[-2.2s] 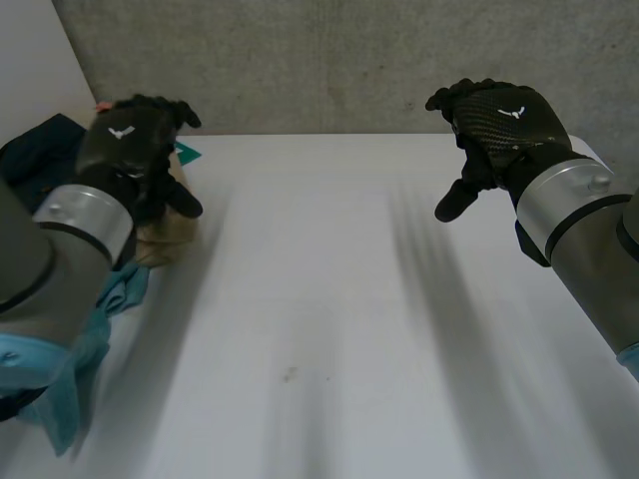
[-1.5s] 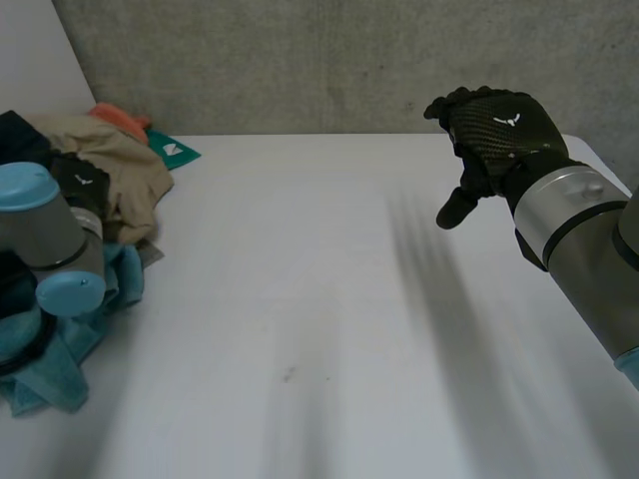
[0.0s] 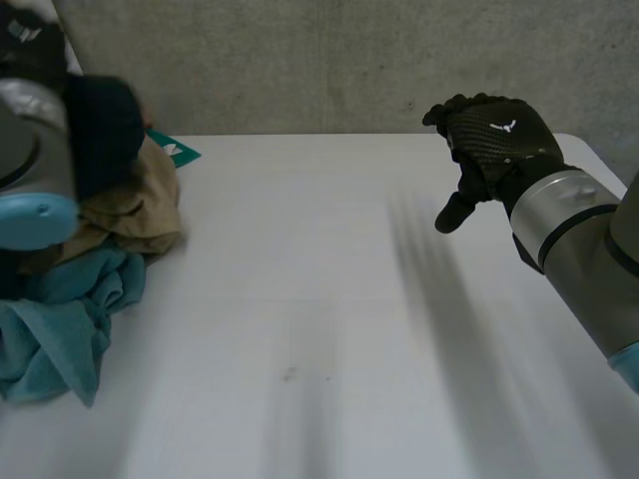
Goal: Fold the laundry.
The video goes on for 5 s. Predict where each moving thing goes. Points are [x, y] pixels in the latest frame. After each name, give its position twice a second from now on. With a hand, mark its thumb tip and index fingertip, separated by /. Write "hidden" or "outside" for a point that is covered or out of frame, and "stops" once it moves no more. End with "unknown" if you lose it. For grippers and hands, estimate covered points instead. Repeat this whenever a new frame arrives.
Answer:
dark navy shorts: [70, 155] [213, 239] [301, 264] [305, 202] [310, 140] [297, 207] [285, 274] [282, 273] [280, 272] [262, 269] [233, 264]
left robot hand: [65, 80]/[62, 40] [207, 166]/[205, 102] [292, 218]/[292, 139] outside outside outside [198, 155]/[196, 87] [215, 262]/[220, 202] [233, 368]/[245, 318] [239, 325]/[251, 284] [238, 183]/[245, 149]
right robot hand: [440, 228]/[425, 122] [459, 224]/[437, 122] [470, 222]/[443, 122] outside outside outside [392, 180]/[365, 100] [382, 239]/[359, 178] [372, 298]/[352, 256] [383, 312]/[367, 267] [409, 296]/[395, 234]

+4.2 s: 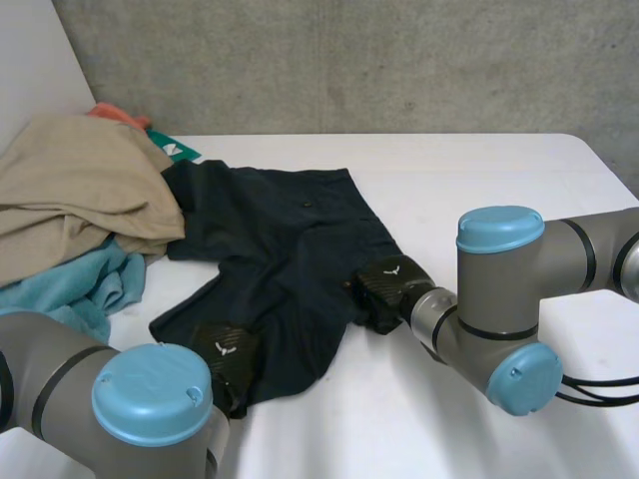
dark navy shorts: [280, 271] [251, 267] [222, 262] [211, 257] [227, 251] [266, 213] [324, 135] [355, 176] [365, 244] [369, 254] [369, 254]
left robot hand: [240, 411]/[255, 364] [239, 268]/[249, 230] [238, 126]/[243, 96] [246, 45]/[250, 20] [266, 57]/[275, 32] [233, 30]/[240, 12] outside [203, 65]/[207, 35] [239, 116]/[247, 53] [264, 174]/[271, 105] [263, 232]/[271, 175]
right robot hand: [367, 321]/[349, 287] [394, 306]/[378, 254] [420, 290]/[406, 221] [410, 295]/[401, 218] [348, 331]/[346, 263] [386, 256]/[379, 200] outside [482, 110]/[462, 60] [454, 140]/[431, 79] [450, 206]/[427, 143] [471, 259]/[445, 197]

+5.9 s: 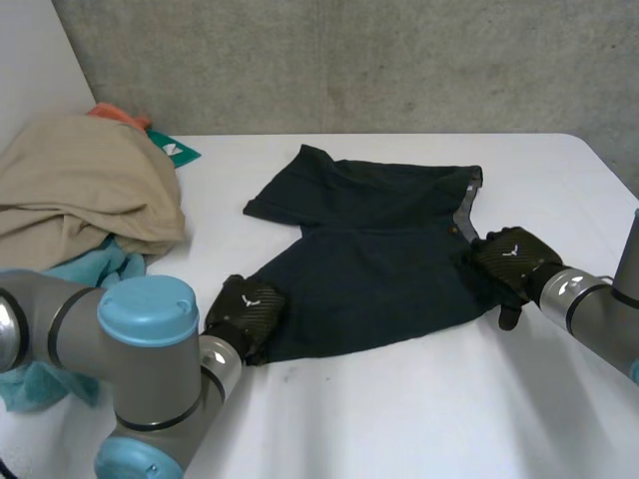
dark navy shorts: [369, 254] [394, 266] [418, 272] [436, 260] [435, 253] [432, 251] [432, 251] [432, 251] [432, 251] [478, 264] [437, 269]
left robot hand: [260, 359]/[280, 304] [251, 350]/[275, 290] [257, 320]/[282, 261] [322, 211]/[336, 170] [331, 200]/[346, 148] [340, 169]/[357, 79] [321, 217]/[338, 121] [295, 268]/[311, 178] [278, 273]/[296, 175] [274, 271]/[292, 169] [274, 271]/[293, 168]
right robot hand: [505, 325]/[469, 254] [530, 341]/[497, 286] [552, 337]/[522, 296] [566, 252]/[539, 220] [554, 228]/[533, 185] [551, 224]/[530, 155] [548, 250]/[523, 172] [543, 280]/[519, 215] [540, 300]/[521, 254] [597, 243]/[577, 214] [422, 265]/[404, 230]

